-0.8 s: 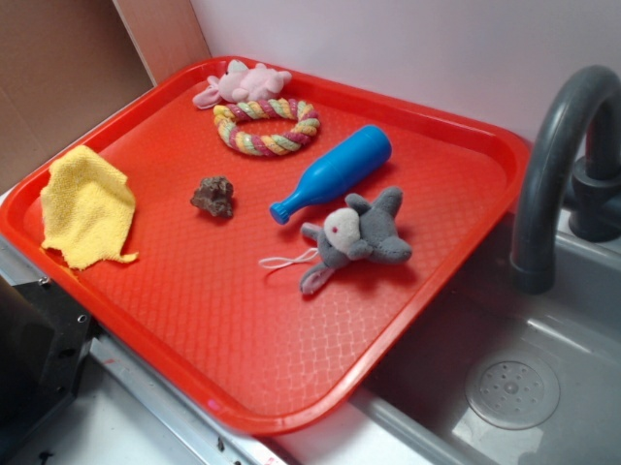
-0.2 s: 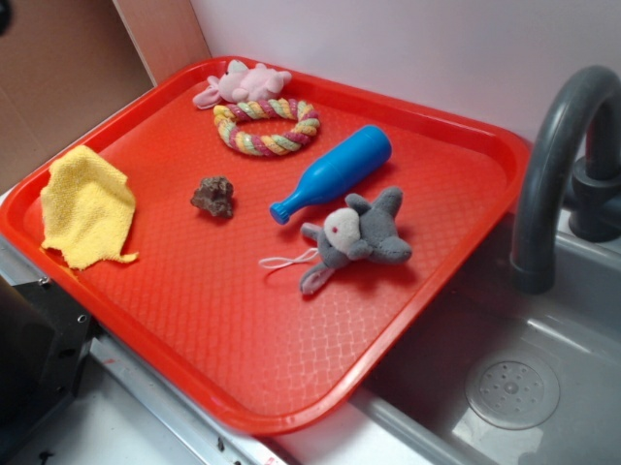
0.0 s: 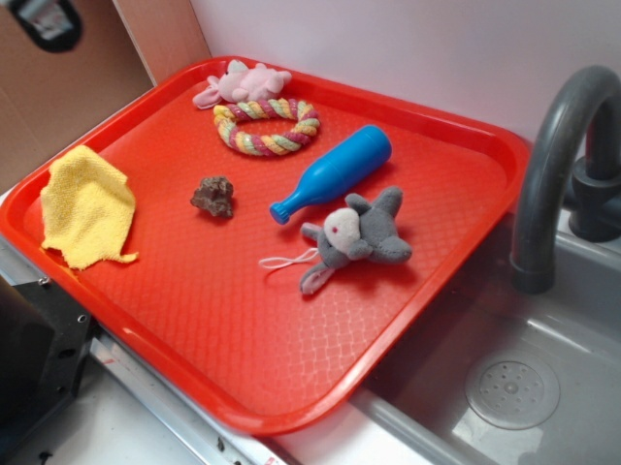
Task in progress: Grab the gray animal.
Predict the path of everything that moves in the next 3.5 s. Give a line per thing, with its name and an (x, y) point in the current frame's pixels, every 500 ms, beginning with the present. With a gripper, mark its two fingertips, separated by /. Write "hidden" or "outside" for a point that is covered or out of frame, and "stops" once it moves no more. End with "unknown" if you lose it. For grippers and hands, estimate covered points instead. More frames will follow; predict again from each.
gray plush animal: (354, 236) (354, 236) (357, 240) (363, 248) (343, 225) (284, 154) (225, 84) (178, 27)
robot's right gripper: outside/(79, 17) (226, 53)/(227, 102) (312, 123)/(318, 172) (364, 190)/(367, 244) (366, 229)/(364, 289) (355, 226)/(357, 269) (316, 137)/(328, 173) outside

